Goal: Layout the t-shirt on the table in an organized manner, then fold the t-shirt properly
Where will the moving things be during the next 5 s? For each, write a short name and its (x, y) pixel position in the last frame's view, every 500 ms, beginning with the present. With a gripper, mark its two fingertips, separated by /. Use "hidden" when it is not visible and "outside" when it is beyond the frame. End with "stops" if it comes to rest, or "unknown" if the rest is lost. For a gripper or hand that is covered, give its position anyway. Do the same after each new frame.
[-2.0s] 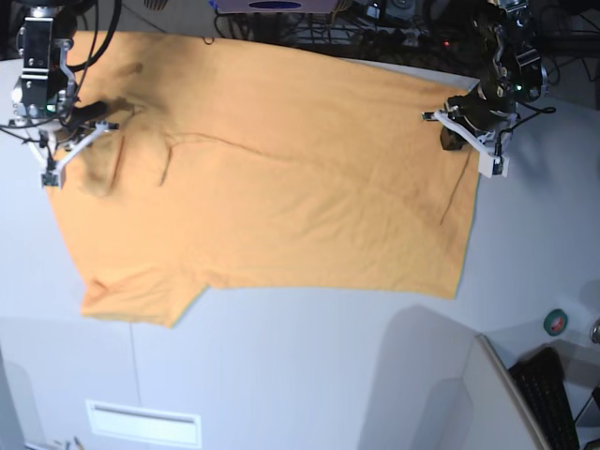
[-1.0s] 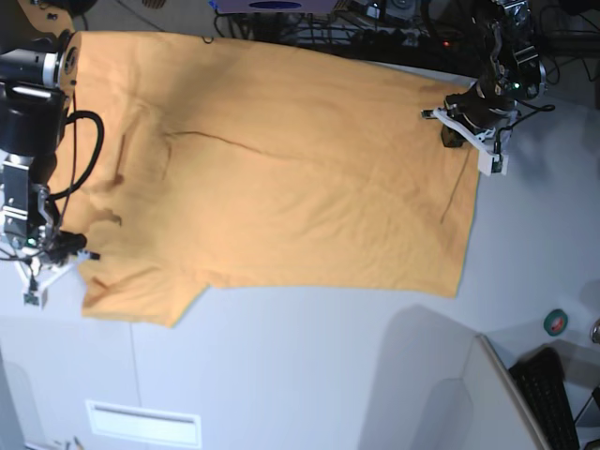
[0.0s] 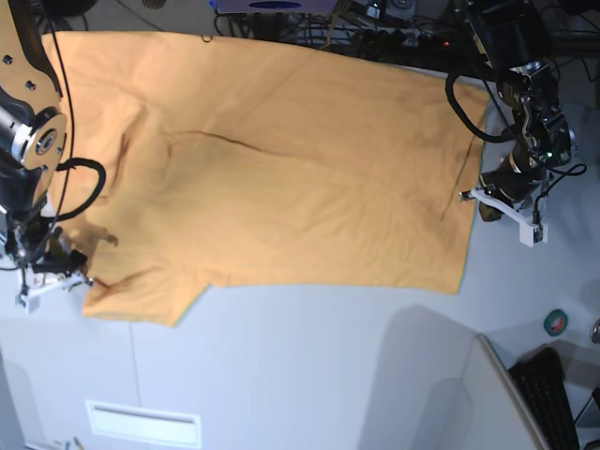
orange t-shirt: (255, 175) (255, 175) (255, 175) (255, 175) (255, 175) (255, 178) (254, 177) (250, 157) (249, 143) (251, 141) (249, 138)
robot's left gripper: (482, 217)/(482, 217) (499, 207)/(499, 207) (497, 224)/(496, 224) (478, 285)/(445, 297) (464, 280)/(432, 294) (453, 271)/(452, 272) (474, 280)/(472, 280) (485, 223)/(484, 223) (488, 203)/(486, 203) (476, 213)/(474, 213) (475, 192)/(473, 192)
robot's right gripper: (77, 284)/(63, 274) (79, 278)/(66, 268) (73, 266)/(71, 264) (70, 271)/(68, 270) (67, 270)/(66, 269) (67, 270)/(66, 269) (44, 292)/(42, 291) (31, 240)/(30, 239) (45, 181)/(43, 181) (53, 158)/(51, 158) (56, 147)/(54, 147)

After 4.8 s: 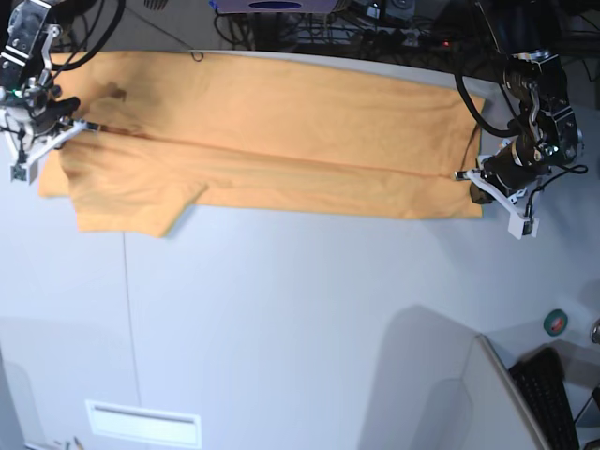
robot's left gripper: (475, 199)/(474, 199) (473, 183)/(472, 183) (522, 213)/(491, 215) (421, 184)/(420, 184) (432, 196)/(432, 196) (476, 176)/(476, 176) (474, 165)/(473, 165) (475, 162)/(475, 162) (477, 184)/(477, 184) (440, 172)/(439, 172) (398, 165)/(398, 165)
robot's right gripper: (57, 149)/(55, 148) (56, 143)/(55, 142) (30, 156)/(24, 154) (74, 173)/(73, 173) (37, 190)/(36, 190) (85, 233)/(70, 230) (84, 233)/(76, 231) (65, 218)/(64, 218) (108, 123)/(106, 123) (110, 89)/(108, 89) (97, 124)/(86, 125)

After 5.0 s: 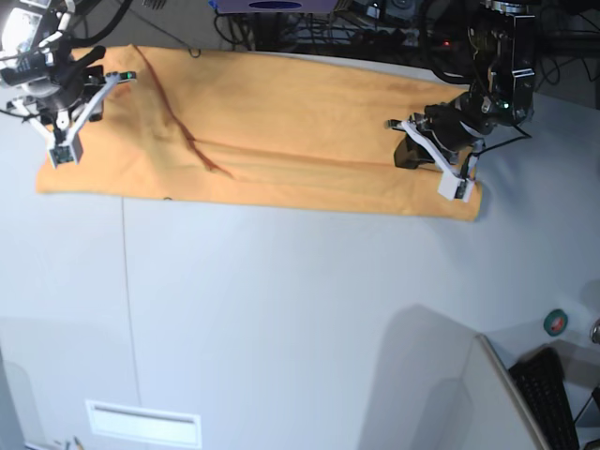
orange t-shirt: (251, 132) (251, 159) (251, 188) (251, 188) (251, 188) (263, 187) (283, 188) (280, 189) (246, 189) (238, 189) (232, 188)
robot's left gripper: (398, 165)/(398, 165) (382, 183)/(382, 183) (396, 228)/(396, 228) (494, 208)/(452, 218) (466, 227)/(433, 246) (440, 220)/(437, 222) (491, 223)/(490, 224) (445, 233)/(443, 232) (329, 226)/(327, 226) (306, 229)/(304, 229) (299, 226)/(297, 226)
robot's right gripper: (97, 124)/(86, 125) (111, 179)/(111, 179) (95, 211)/(94, 211) (83, 215)/(83, 215) (94, 205)/(93, 205) (93, 202)/(92, 202) (87, 222)/(87, 222) (85, 230)/(85, 230) stops

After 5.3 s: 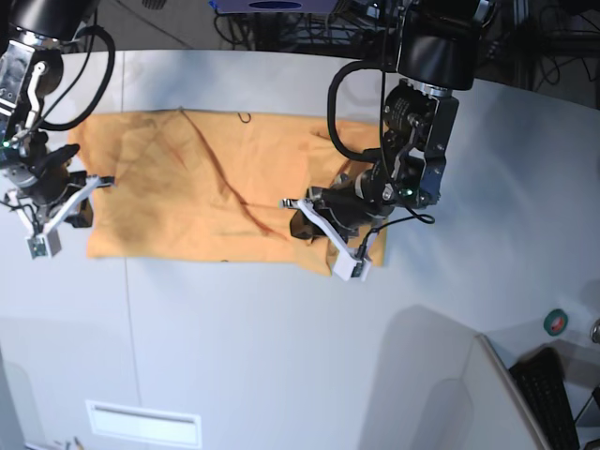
orange t-shirt: (232, 188) (231, 188) (230, 188) (230, 188) (230, 188) (229, 188) (228, 193) (226, 198) (238, 204) (252, 209) (254, 211)
robot's left gripper: (296, 231)/(295, 231) (299, 227)/(270, 222) (216, 201)/(186, 184) (385, 214)/(385, 214) (450, 204)/(450, 204) (395, 207)/(395, 207) (373, 217)/(373, 217) (347, 218)/(347, 218) (335, 231)/(335, 231) (304, 222)/(304, 222) (307, 222)/(307, 222)
robot's right gripper: (85, 231)/(85, 231) (86, 231)/(85, 231) (85, 231)/(85, 231) (58, 230)/(52, 229) (86, 200)/(61, 189) (105, 195)/(82, 183) (115, 194)/(103, 190) (108, 208)/(106, 208) (164, 240)/(162, 241) (250, 246)/(247, 248) (259, 237)/(256, 238)

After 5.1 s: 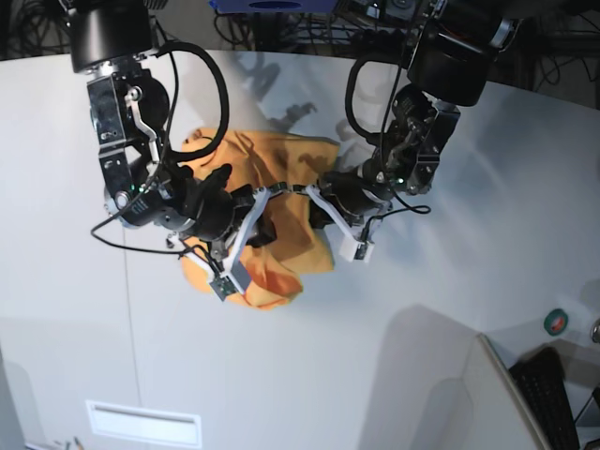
orange t-shirt: (255, 212) (258, 210) (260, 209) (260, 209) (259, 209) (258, 209) (258, 209) (259, 209) (269, 204) (281, 199) (280, 199)
robot's left gripper: (307, 222)/(307, 222) (324, 227)/(324, 227) (425, 214)/(425, 214) (506, 195)/(506, 195) (483, 195)/(483, 195) (486, 197)/(486, 197) (485, 197)/(485, 197) (487, 203)/(487, 203) (500, 197)/(500, 197) (496, 198)/(496, 198) (463, 215)/(462, 215)
robot's right gripper: (270, 244)/(267, 245) (280, 234)/(277, 234) (321, 236)/(294, 245) (183, 259)/(183, 259) (227, 223)/(226, 223) (292, 175)/(292, 175) (311, 171)/(311, 171) (301, 234)/(301, 235) (326, 202)/(326, 202) (343, 195)/(342, 195) (254, 202)/(254, 203)

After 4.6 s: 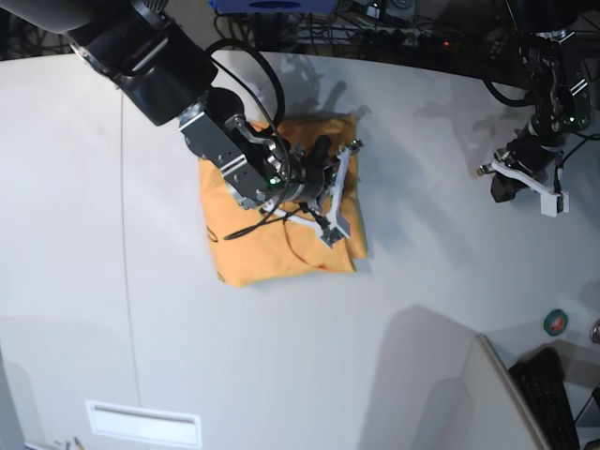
orange t-shirt: (280, 199) (280, 199) (280, 199) (280, 199) (280, 200) (272, 200) (262, 190) (251, 174) (240, 158) stops
robot's left gripper: (496, 199)/(496, 199) (416, 225)/(416, 225) (310, 199)/(310, 199) (318, 230)/(318, 230) (385, 200)/(337, 204) (348, 204)/(305, 207) (333, 202)/(330, 202) (329, 224)/(328, 220) (253, 228)/(254, 224) (228, 221)/(229, 217) (238, 221)/(238, 217)
robot's right gripper: (339, 195)/(339, 195) (238, 198)/(238, 199) (207, 157)/(207, 157) (217, 177)/(216, 177) (211, 175)/(211, 176) (211, 173)/(211, 173) (175, 179)/(174, 179) (86, 182)/(85, 182) (76, 152)/(75, 152) (93, 133)/(93, 132) (93, 133)/(93, 133)

